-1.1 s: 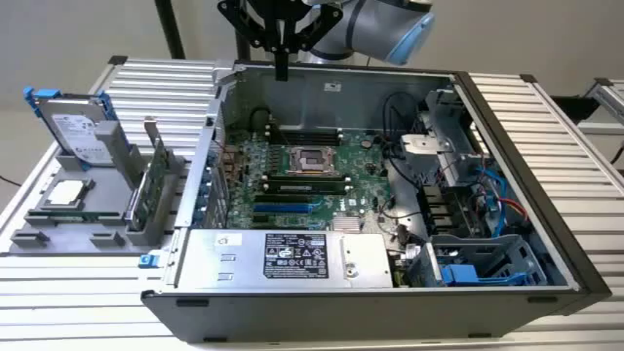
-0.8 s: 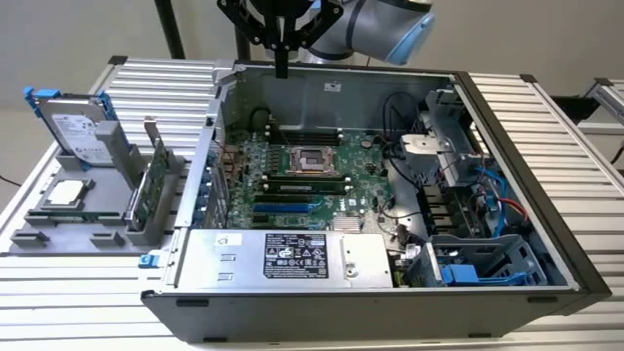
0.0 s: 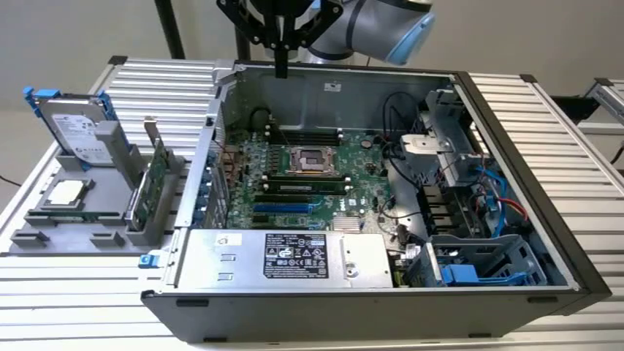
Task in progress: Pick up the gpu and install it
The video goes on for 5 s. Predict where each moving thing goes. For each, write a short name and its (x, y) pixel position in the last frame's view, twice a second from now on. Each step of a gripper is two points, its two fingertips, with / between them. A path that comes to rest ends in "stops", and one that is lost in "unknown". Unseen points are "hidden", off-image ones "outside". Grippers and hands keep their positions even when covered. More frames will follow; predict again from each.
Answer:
gripper: (280, 75)/(280, 75) (277, 75)/(277, 75) (272, 75)/(272, 75) (267, 76)/(267, 76) (263, 76)/(263, 76) (257, 77)/(257, 77) (252, 78)/(252, 78) (247, 79)/(247, 79) (241, 80)/(241, 80) (235, 81)/(235, 81) (229, 82)/(229, 82)

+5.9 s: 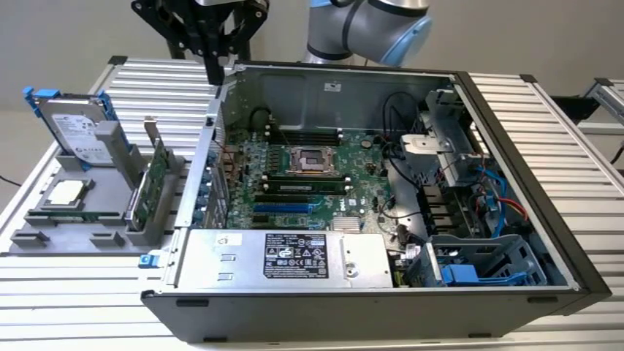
gripper: (217, 82)/(217, 82) (210, 82)/(210, 82) (202, 83)/(202, 83) (195, 83)/(195, 83) (188, 84)/(188, 84) (181, 84)/(181, 84) (173, 85)/(173, 85) (166, 86)/(166, 86) (158, 87)/(158, 87) (150, 88)/(150, 88) (141, 89)/(141, 89)

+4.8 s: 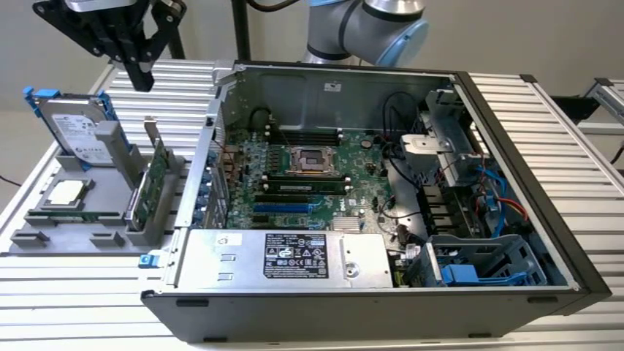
gripper: (145, 88)/(145, 88) (136, 89)/(136, 89) (128, 90)/(128, 90) (120, 91)/(120, 91) (111, 92)/(111, 92) (103, 94)/(103, 94) (96, 95)/(96, 95) (89, 97)/(89, 97) (83, 98)/(83, 98) (77, 100)/(77, 100) (72, 101)/(72, 101)

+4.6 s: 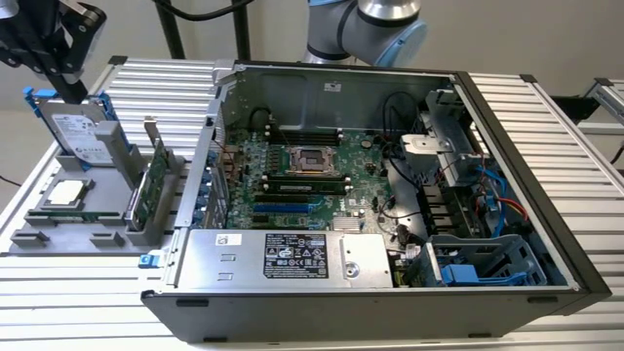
gripper: (76, 100)/(76, 100) (71, 101)/(71, 101) (68, 102)/(68, 102) (66, 102)/(66, 102) (66, 103)/(66, 103) (67, 105)/(67, 105) (69, 107)/(69, 107) (70, 109)/(70, 109) (71, 111)/(71, 111) (73, 113)/(73, 113) (75, 116)/(75, 116)

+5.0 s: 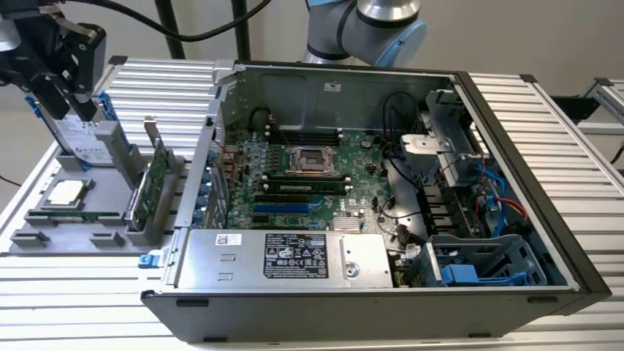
gripper: (75, 116)/(75, 116) (77, 118)/(77, 118) (79, 120)/(79, 120) (80, 120)/(80, 120) (80, 121)/(80, 121) (82, 123)/(82, 123) (84, 125)/(84, 125) (87, 128)/(87, 128) (89, 130)/(89, 130) (90, 132)/(90, 132) (90, 135)/(90, 135)

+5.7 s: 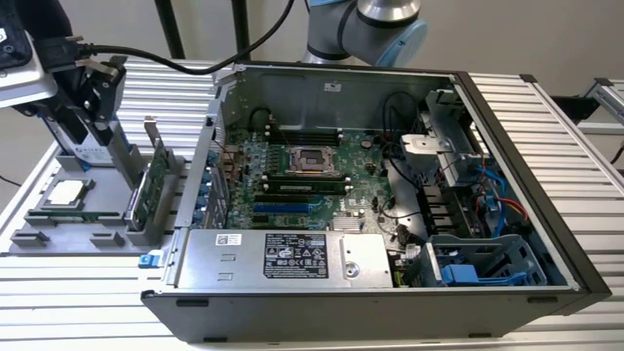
gripper: (93, 141)/(93, 141) (95, 144)/(95, 144) (96, 147)/(96, 147) (98, 149)/(98, 149) (99, 151)/(99, 151) (101, 154)/(101, 154) (102, 155)/(102, 155) (102, 155)/(102, 155) (105, 155)/(97, 154) (133, 150)/(59, 146) (134, 152)/(60, 147)

